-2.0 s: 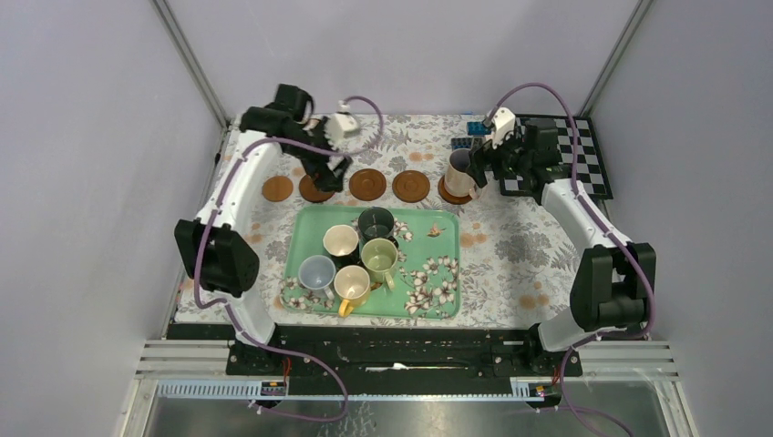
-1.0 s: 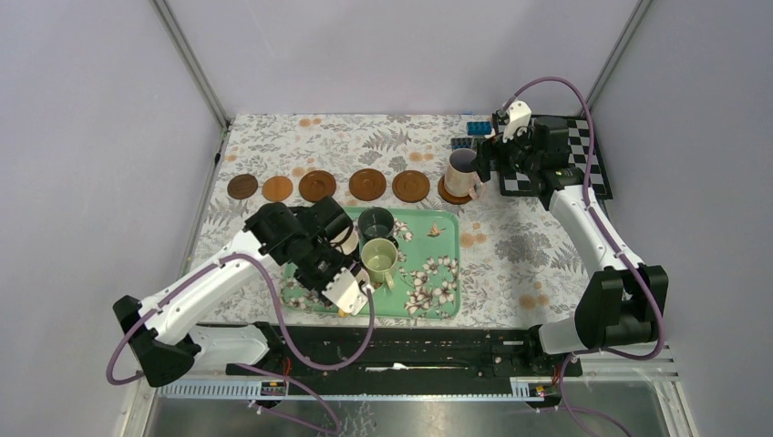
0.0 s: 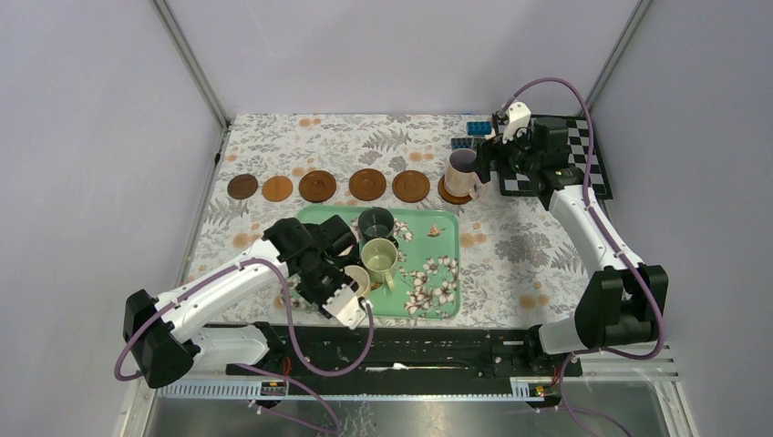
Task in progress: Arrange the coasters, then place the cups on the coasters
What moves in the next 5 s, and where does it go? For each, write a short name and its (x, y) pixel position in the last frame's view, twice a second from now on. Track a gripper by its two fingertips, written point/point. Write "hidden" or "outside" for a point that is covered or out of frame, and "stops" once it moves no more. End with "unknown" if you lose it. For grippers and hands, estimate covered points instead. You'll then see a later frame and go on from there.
robot's left gripper: (333, 289)/(321, 301) (333, 293)/(322, 304) (334, 294)/(322, 306) (333, 293)/(321, 305) (333, 296)/(321, 306) (330, 296)/(326, 300) (325, 298)/(321, 302) (317, 291)/(313, 294) (290, 259)/(287, 263) (272, 204)/(270, 208) (252, 181)/(251, 185)

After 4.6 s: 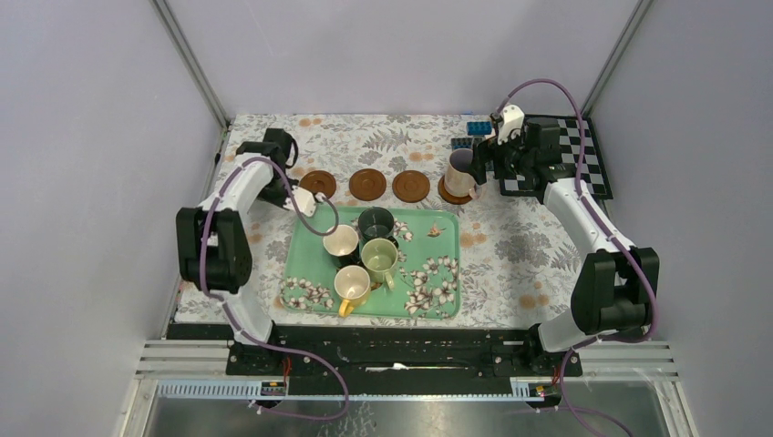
robot's left gripper: (262, 195)/(260, 199) (253, 182)/(251, 186) (241, 178)/(240, 182) (243, 176)/(242, 180) (245, 178)/(243, 182) (247, 179)/(245, 183) (251, 179)/(249, 183) (251, 179)/(248, 184) (253, 173)/(241, 192) (271, 166)/(256, 194) (271, 152)/(269, 165)

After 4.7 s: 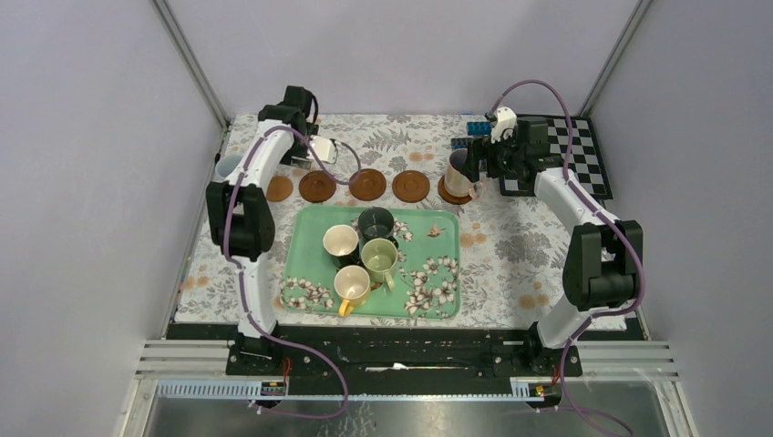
robot's left gripper: (280, 137)/(276, 160) (262, 156)/(261, 168) (259, 160)/(256, 174) (259, 165)/(254, 183) (266, 157)/(262, 184) (298, 131)/(314, 161) (363, 202)/(359, 237) (408, 263)/(391, 279) (401, 279)/(383, 291) (393, 280)/(385, 285) (405, 283)/(400, 285)
robot's right gripper: (461, 170)/(487, 161) (461, 170)/(487, 161) (461, 170)/(487, 161) (461, 170)/(487, 161) (461, 170)/(487, 161) (462, 161)/(488, 151) (462, 168)/(488, 159) (465, 175)/(491, 170) (471, 182)/(498, 178) stops

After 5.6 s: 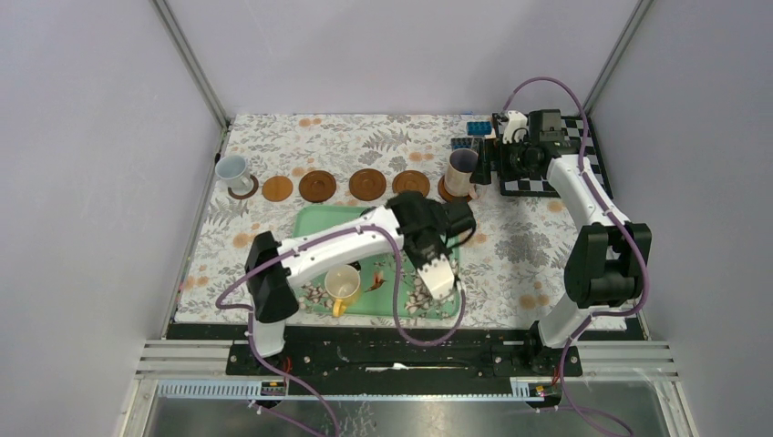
robot's left gripper: (416, 235)/(411, 237) (334, 165)/(331, 169) (302, 173)/(300, 177) (292, 181)/(289, 185) (290, 183)/(288, 186) (290, 183)/(288, 187) (288, 177)/(284, 185) (288, 164)/(282, 175) (294, 152)/(292, 163) (296, 162)/(293, 177) (296, 169)/(292, 183)

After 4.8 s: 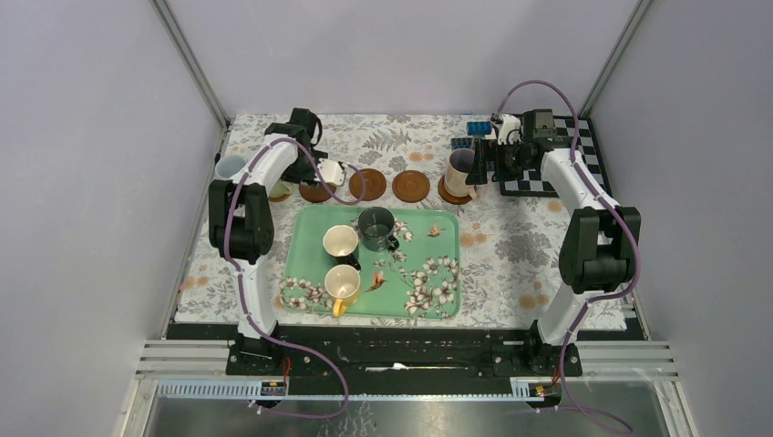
dark green mug: (377, 228) (377, 228) (377, 228) (377, 228) (377, 228) (377, 228) (383, 218) hidden hidden (314, 176) (314, 176)
robot's left gripper: (296, 166)/(292, 181) (298, 165)/(294, 180) (364, 160)/(357, 180) (414, 231)/(399, 247) (404, 248)/(389, 261) (401, 246)/(391, 254) (399, 241)/(395, 243) (388, 205)/(384, 208) (339, 180)/(337, 183) (335, 188)/(332, 191) (335, 187)/(332, 190)
robot's right gripper: (466, 182)/(490, 179) (466, 180)/(491, 177) (467, 180)/(491, 176) (468, 169)/(492, 164) stops

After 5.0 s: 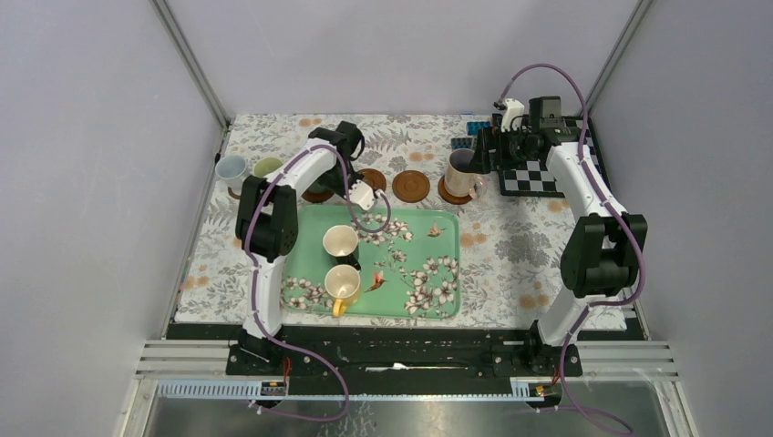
robot's left gripper: (335, 187)/(332, 191) (334, 192)/(331, 195) (336, 187)/(327, 197) (348, 159)/(343, 170) (349, 165)/(345, 174) (344, 171)/(339, 184) (345, 173)/(339, 187) (351, 151)/(350, 170) (298, 151)/(318, 163) (274, 147)/(304, 154) (267, 142)/(299, 146)
robot's right gripper: (468, 170)/(492, 165) (468, 170)/(492, 165) (467, 171)/(492, 166) (467, 171)/(491, 166) (467, 171)/(491, 166) (467, 171)/(491, 166) (467, 171)/(491, 166) (465, 168)/(489, 163) (402, 227)/(419, 208) (371, 256)/(388, 233) (355, 255)/(372, 235)

